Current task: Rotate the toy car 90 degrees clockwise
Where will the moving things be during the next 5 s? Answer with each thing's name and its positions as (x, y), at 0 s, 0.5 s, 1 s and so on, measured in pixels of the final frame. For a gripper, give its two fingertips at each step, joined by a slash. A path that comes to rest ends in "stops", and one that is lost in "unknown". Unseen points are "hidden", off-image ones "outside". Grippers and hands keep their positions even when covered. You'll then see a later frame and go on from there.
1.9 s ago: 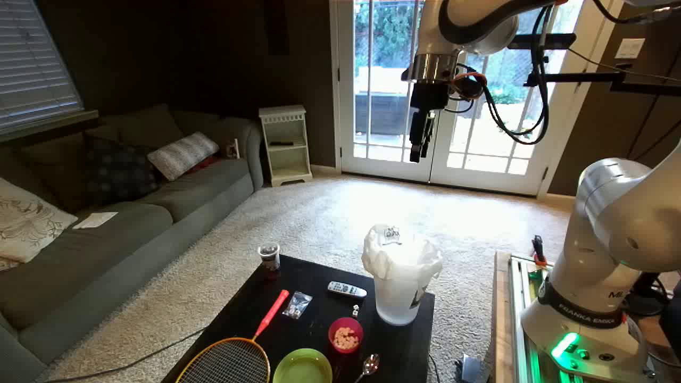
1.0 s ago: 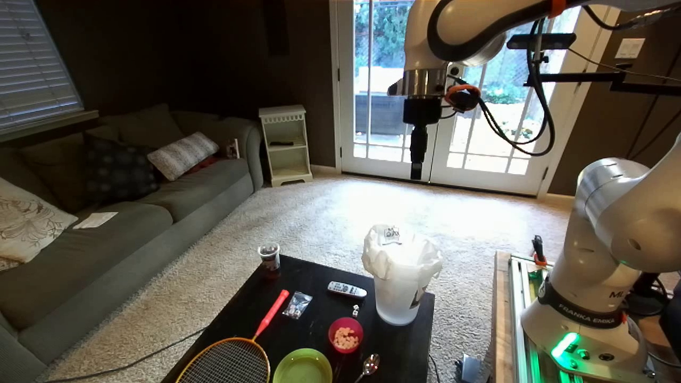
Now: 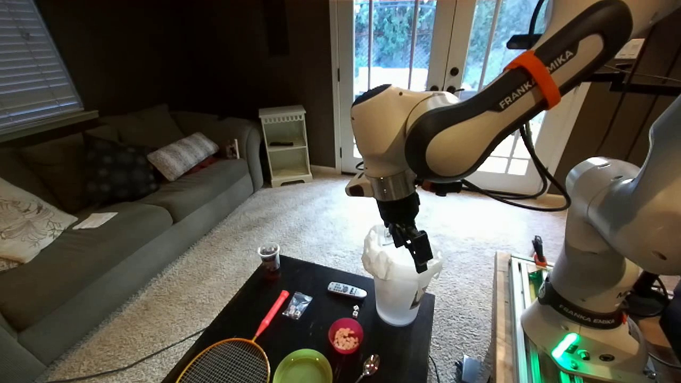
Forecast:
gripper: (400, 244)/(419, 267) (398, 244)/(419, 267) (379, 293)/(413, 320) (372, 350)/(413, 371) (374, 368)/outside (368, 381)/outside outside outside outside outside outside

